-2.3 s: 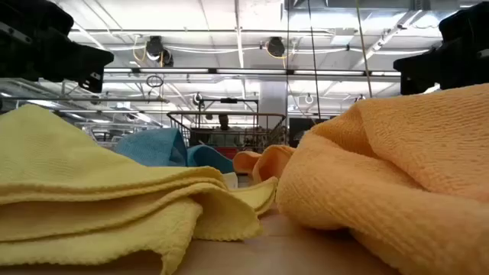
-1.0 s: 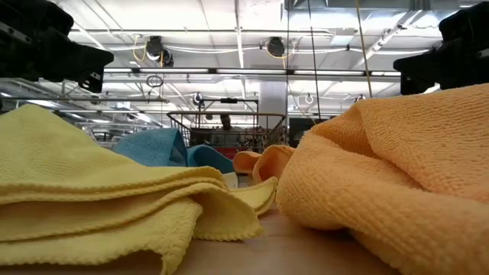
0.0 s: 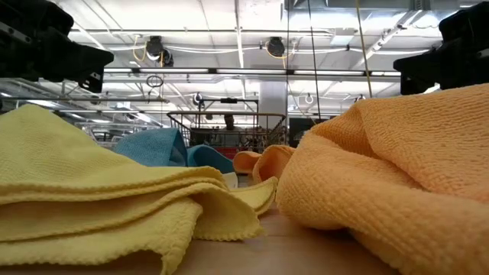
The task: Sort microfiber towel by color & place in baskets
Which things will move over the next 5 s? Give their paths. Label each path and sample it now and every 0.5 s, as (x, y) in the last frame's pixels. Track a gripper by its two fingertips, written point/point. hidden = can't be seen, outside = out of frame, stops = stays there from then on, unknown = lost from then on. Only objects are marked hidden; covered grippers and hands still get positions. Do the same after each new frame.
robot's left gripper: (110, 60)/(110, 60) (110, 60)/(110, 60) (110, 60)/(110, 60) (110, 59)/(110, 59) (110, 56)/(110, 56) (118, 55)/(118, 55) outside outside outside outside (189, 22)/(189, 22)
robot's right gripper: (395, 64)/(395, 64) (395, 62)/(395, 62) (396, 49)/(396, 49) outside outside outside outside (336, 11)/(336, 11) (338, 4)/(338, 4) (334, 48)/(334, 49) (340, 84)/(332, 92)

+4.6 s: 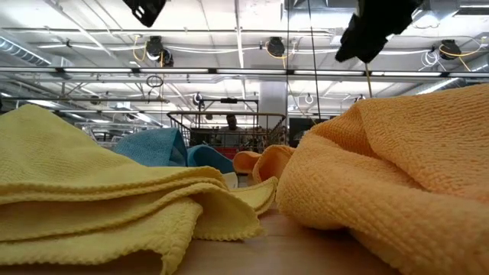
orange towel with white tag: (294, 170) (294, 170) (294, 170) (295, 170) (296, 170) (296, 170) (296, 170) (296, 169) (306, 118) (301, 68) (296, 49)
robot's left gripper: outside (190, 22)/(190, 22) (194, 20)/(194, 20) (209, 29)/(209, 29) (210, 29)/(210, 29) (212, 24)/(212, 24) (214, 21)/(214, 21) (214, 21)/(214, 21) (225, 27)/(225, 27) (242, 31)/(242, 31) (256, 38)/(256, 38)
robot's right gripper: (337, 57)/(336, 59) (338, 95)/(330, 102) (320, 132)/(314, 132) (309, 166)/(309, 159) (309, 152)/(312, 155) (297, 170)/(305, 166) (304, 211)/(312, 201) (309, 206)/(309, 205) (297, 124)/(297, 124) (281, 63)/(280, 63) (269, 46)/(268, 45)

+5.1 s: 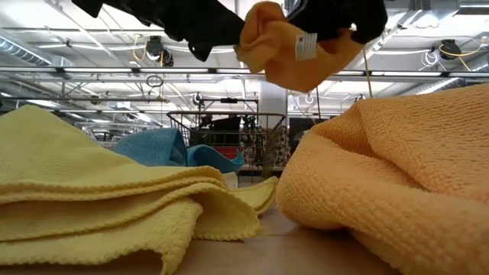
orange towel with white tag: (296, 47) (296, 38) (299, 24) (302, 9) (301, 9) (300, 12) (295, 9) (289, 8) (282, 7) (277, 5) (283, 2)
robot's left gripper: (256, 38)/(256, 37) outside outside outside outside outside outside outside outside outside outside
robot's right gripper: (266, 41)/(266, 40) (283, 36)/(282, 35) outside outside outside outside outside/(318, 11) outside (297, 2)/(300, 12) outside/(294, 16) outside/(276, 4)

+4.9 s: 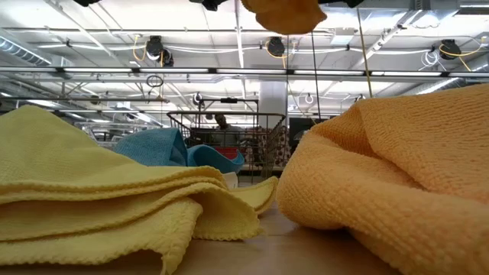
orange towel with white tag: (281, 2) (289, 5) (292, 7) (286, 6) (276, 11) (262, 18) (247, 25) (207, 22) (170, 54) (141, 101) (138, 120)
robot's left gripper: outside outside outside outside outside outside (251, 2)/(252, 1) (201, 6)/(202, 5) (173, 45)/(175, 46) (144, 97)/(146, 99) (140, 112)/(145, 114)
robot's right gripper: outside/(278, 5) (275, 2)/(276, 3) (296, 8)/(295, 8) (285, 14)/(285, 14) (286, 13)/(286, 13) (295, 23)/(292, 28) (346, 79)/(340, 77) (358, 88)/(351, 86) (310, 69)/(311, 64) (294, 70)/(295, 64) (292, 78)/(294, 72)

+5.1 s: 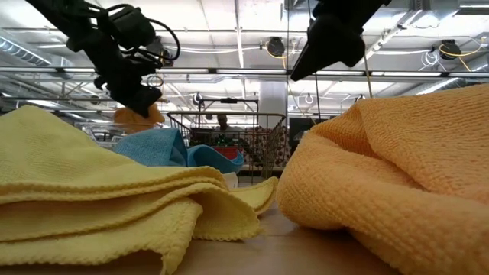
orange towel with white tag: (138, 122) (136, 141) (134, 143) (133, 142) (132, 136) (134, 138) (128, 146) (126, 153) (125, 157) stops
robot's left gripper: (143, 112)/(147, 115) (143, 132)/(149, 135) (144, 134)/(158, 140) (133, 131)/(147, 138) (133, 125)/(148, 131) (139, 114)/(154, 120) (130, 124)/(143, 129) (126, 111)/(136, 113) (135, 122)/(143, 122) (170, 83)/(176, 79) (186, 52)/(189, 42)
robot's right gripper: (292, 78)/(294, 72) (292, 80)/(294, 75) (292, 80)/(294, 75) (293, 82)/(294, 78) (293, 82)/(294, 77) (293, 82)/(294, 77) (293, 82)/(294, 77) (293, 82)/(294, 77) (297, 89)/(297, 86) (368, 73)/(353, 88) (434, 51)/(383, 103)

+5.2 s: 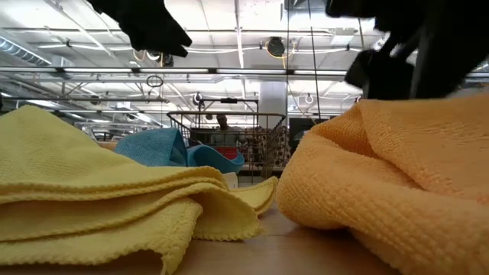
plain orange towel: (407, 180) (391, 196) (365, 164) (313, 102) (286, 80) (283, 84) (271, 80) (250, 66) (235, 59) (233, 57) (203, 37)
robot's left gripper: (187, 55)/(190, 45) (202, 61)/(205, 51) (228, 50)/(228, 34) (240, 47)/(241, 30) (240, 37)/(241, 19) (238, 34)/(242, 16) (232, 28)/(238, 10) (239, 17)/outside (229, 7)/outside (234, 41)/(241, 40) (205, 20)/(205, 20)
robot's right gripper: (413, 109)/(365, 140) (391, 223)/(370, 223) (354, 135)/(351, 137) (295, 28)/(295, 29) (287, 42)/(287, 44) (296, 43)/(295, 45) (287, 52)/(287, 53) (262, 38)/(262, 39) (251, 31)/(251, 32) (247, 29)/(247, 30) (261, 51)/(267, 58)

